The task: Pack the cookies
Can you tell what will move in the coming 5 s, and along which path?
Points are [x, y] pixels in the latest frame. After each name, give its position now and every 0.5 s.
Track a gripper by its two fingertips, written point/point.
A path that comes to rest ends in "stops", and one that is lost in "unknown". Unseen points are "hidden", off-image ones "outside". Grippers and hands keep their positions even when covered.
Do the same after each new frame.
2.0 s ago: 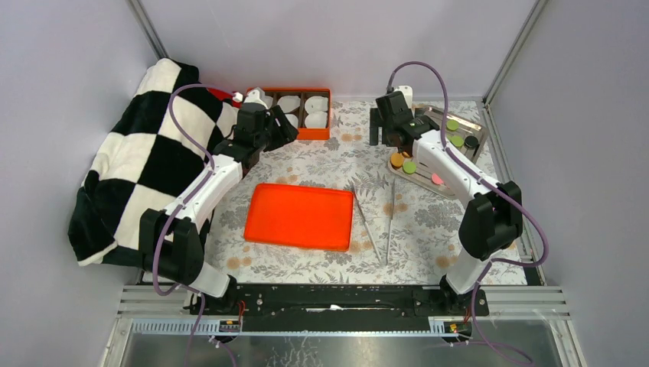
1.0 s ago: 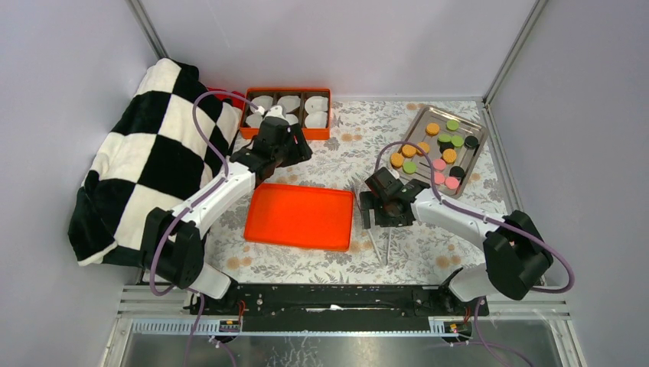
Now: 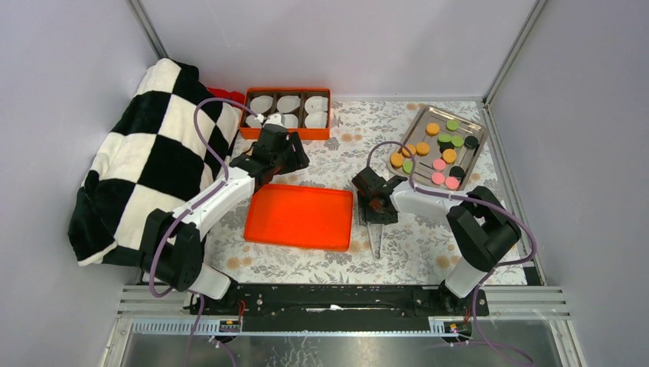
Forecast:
flat orange lid: [299, 216] [299, 216] [299, 216] [308, 218] [346, 223] [365, 226] [365, 226] [365, 226] [365, 226] [365, 226] [371, 239]
metal tongs: [373, 216] [377, 188] [380, 173] [391, 153] [417, 129] [421, 121] [412, 121] [397, 133] [389, 142] [388, 147] [389, 159]
orange box with white paper cups: [287, 113] [287, 113] [287, 113] [287, 113] [287, 113] [287, 113] [287, 113] [287, 113] [288, 123] [290, 142] [310, 172]
robot's left gripper: [291, 164]/[308, 160] [298, 174]/[307, 172] [320, 197]/[320, 197] [359, 214]/[359, 214] [399, 221]/[399, 221] [409, 220]/[409, 220] [342, 124]/[342, 124] [302, 114]/[302, 114] [285, 128]/[285, 128] [288, 154]/[288, 154] [315, 188]/[315, 188]
robot's right gripper: [366, 224]/[385, 223] [371, 195]/[386, 194] [372, 177]/[388, 176] [384, 160]/[402, 159] [406, 135]/[425, 136] [408, 129]/[426, 130] [398, 129]/[414, 130] [382, 144]/[397, 144] [380, 147]/[395, 146] [380, 153]/[395, 152] [381, 166]/[395, 166]

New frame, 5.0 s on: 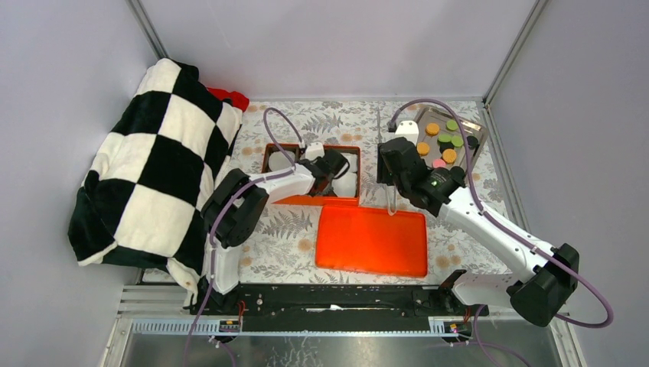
flat orange lid: [371, 240] [379, 251] stops
metal tongs: [389, 160] [401, 163] [421, 150] [440, 141] [434, 149] [429, 151] [425, 152] [422, 153] [420, 153] [418, 153] [413, 156]
orange box with white paper cups: [311, 174] [322, 191] [322, 191] [322, 191] [322, 191] [318, 192] [304, 195] [293, 198] stops
metal cookie tray: [439, 150] [439, 150] [439, 150] [439, 150] [439, 150] [434, 152] [419, 158] [407, 164] [403, 165] [398, 164] [382, 155]
round orange cookie: [422, 148] [422, 148] hidden [422, 148] [422, 148] [417, 150] [403, 156] [391, 162] [390, 163] [386, 162] [370, 155]
round green cookie: hidden hidden [410, 166] [410, 166] [410, 166] [404, 169] [389, 175] [378, 182] [377, 185] [373, 183] [358, 176]
round pink cookie: [439, 164] [439, 164] hidden hidden hidden hidden hidden [408, 178] [407, 179] [403, 177] [387, 168]
round pink cookie: hidden hidden hidden [438, 178] hidden hidden hidden [407, 192] [407, 194] [403, 192] [389, 182]
robot's left gripper: [316, 190]/[316, 190] [325, 200]/[325, 200] [367, 155]/[367, 155] [388, 172]/[388, 172] [394, 167]/[394, 167] [391, 162]/[391, 162] [370, 167]/[370, 167] [363, 182]/[363, 182] [385, 137]/[385, 137] [372, 149]/[372, 149] [337, 140]/[337, 140]
robot's right gripper: [381, 167]/[396, 166] [396, 171]/[408, 172] [417, 157]/[429, 159] [434, 145]/[446, 148] [425, 155]/[436, 157] [422, 154]/[434, 157] [418, 155]/[429, 157] [415, 159]/[427, 161] [412, 158]/[424, 160] [408, 159]/[420, 161] [406, 160]/[418, 162]

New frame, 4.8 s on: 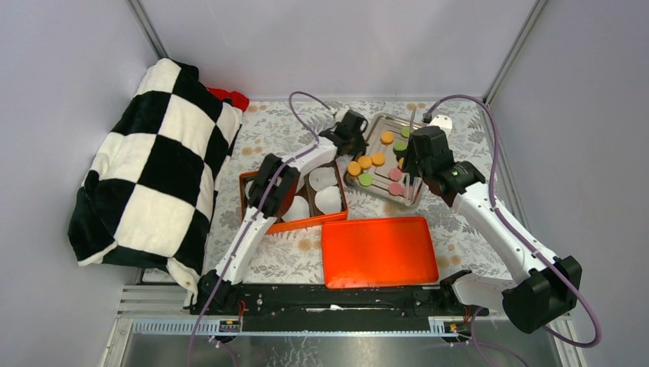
metal tongs: [416, 154] [407, 161] [396, 156] [383, 148] [369, 151] [360, 152] [358, 151] [350, 150] [333, 172] [326, 182] [325, 181]
orange box with white paper cups: [293, 198] [280, 199] stops
metal cookie tray: [390, 160] [364, 143] [358, 140] stops
round orange cookie: [378, 159] [353, 147] [348, 145] [348, 145] [348, 145] hidden hidden [331, 129] [315, 154] [306, 169] [305, 181]
round green cookie: [365, 179] [345, 169] [341, 166] [341, 166] [341, 166] [341, 166] [341, 166] [341, 166] hidden hidden hidden
round pink cookie: [396, 174] [369, 156] [364, 152] [364, 152] hidden hidden hidden hidden hidden hidden hidden
round pink cookie: [396, 189] [375, 169] [370, 165] [370, 165] hidden [370, 165] [370, 165] [370, 165] hidden hidden hidden
robot's left gripper: [357, 145]/[357, 145] [329, 140]/[329, 140] [349, 134]/[349, 134] [309, 155]/[309, 155] [302, 162]/[302, 162] [301, 163]/[301, 163] [298, 165]/[299, 164] [282, 154]/[283, 153] [277, 156]/[278, 155] [271, 159]/[273, 158] [270, 161]/[273, 160]
robot's right gripper: [407, 160]/[419, 162] [401, 169]/[414, 170] [399, 175]/[416, 175] [378, 161]/[393, 160] [357, 171]/[371, 169] [352, 166]/[365, 164] [353, 164]/[362, 163] [350, 153]/[360, 151] [326, 186]/[336, 182] [322, 195]/[332, 191] [319, 190]/[331, 185]

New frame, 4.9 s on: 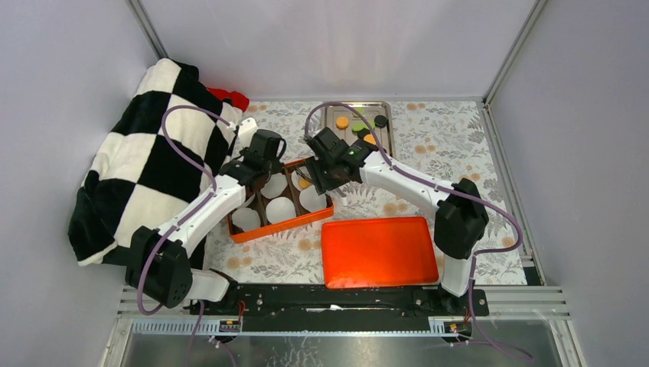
metal tongs: [322, 183] [339, 163] [345, 178] [352, 185] [346, 175] [314, 184] [298, 202] [303, 199] [314, 184] [327, 171] [357, 177]
round green cookie: hidden hidden hidden hidden hidden [271, 166] [270, 180] [271, 186] [274, 186] stops
robot's left gripper: [270, 162]/[273, 160] [272, 161]/[275, 159] [274, 162]/[277, 161] [274, 162]/[277, 161] [264, 156]/[266, 154] [255, 153]/[257, 151] [248, 151]/[250, 149] [249, 152]/[251, 149] [252, 153]/[255, 151] [255, 152]/[257, 150] [258, 152]/[261, 150]
robot's right gripper: [318, 190]/[331, 185] [330, 172]/[344, 167] [347, 192]/[360, 187] [350, 192]/[362, 188] [346, 180]/[350, 178] [312, 180]/[316, 178] [297, 212]/[301, 210] [297, 207]/[306, 201] [298, 201]/[308, 194] [329, 180]/[340, 174] [366, 186]/[379, 182]

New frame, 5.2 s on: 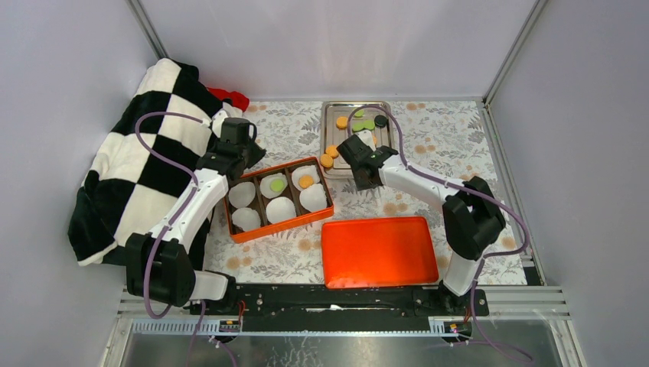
metal tongs: [367, 178] [368, 173] [362, 161] [309, 173] [275, 197] [269, 204] [283, 191] [306, 170] [332, 172] [358, 179] [378, 183]
round pink cookie: hidden hidden hidden [269, 158] [249, 184] [245, 193] stops
robot's left gripper: [258, 152]/[261, 150] [259, 153]/[262, 151] [257, 154]/[259, 151] [210, 134]/[212, 131] [204, 134]/[206, 131] [206, 136]/[208, 132] [207, 136]/[209, 132] [211, 135]/[213, 131] [217, 136]/[219, 132] stops
robot's right gripper: [367, 183]/[380, 180] [366, 178]/[378, 175] [358, 170]/[369, 168] [303, 177]/[313, 172] [268, 206]/[277, 199] [268, 210]/[277, 202] [269, 206]/[279, 198] [300, 173]/[313, 164] [364, 178]/[377, 174] [367, 191]/[380, 188] [371, 193]/[384, 190]

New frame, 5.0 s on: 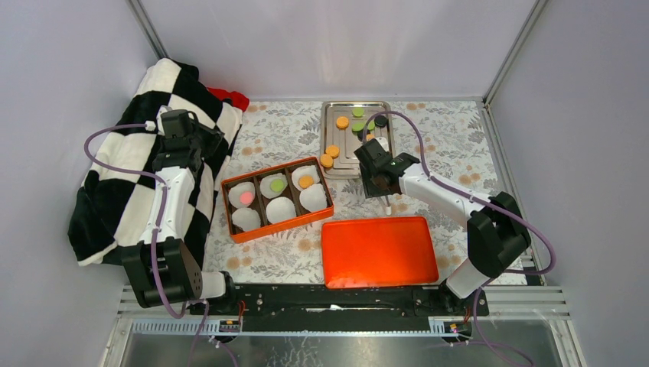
metal tongs: [378, 182] [377, 184] [374, 181] [370, 172] [313, 181] [280, 213] [274, 225] [289, 212] [326, 181] [351, 174] [359, 176]
round pink cookie: hidden hidden hidden hidden [289, 162] [250, 201] [245, 219] [247, 222] stops
robot's left gripper: [220, 136]/[222, 132] [221, 136]/[222, 132] [222, 136]/[224, 132] [222, 136]/[224, 132] [208, 125]/[209, 121] [206, 128]/[207, 124] [207, 132]/[209, 128] [207, 132]/[209, 128] [208, 131]/[210, 126] stops
robot's right gripper: [372, 193]/[385, 190] [371, 193]/[384, 191] [367, 188]/[381, 185] [362, 180]/[373, 178] [311, 188]/[321, 183] [276, 223]/[284, 216] [273, 235]/[283, 224] [275, 226]/[284, 216] [311, 185]/[323, 177] [350, 185]/[362, 180] [348, 189]/[360, 184]

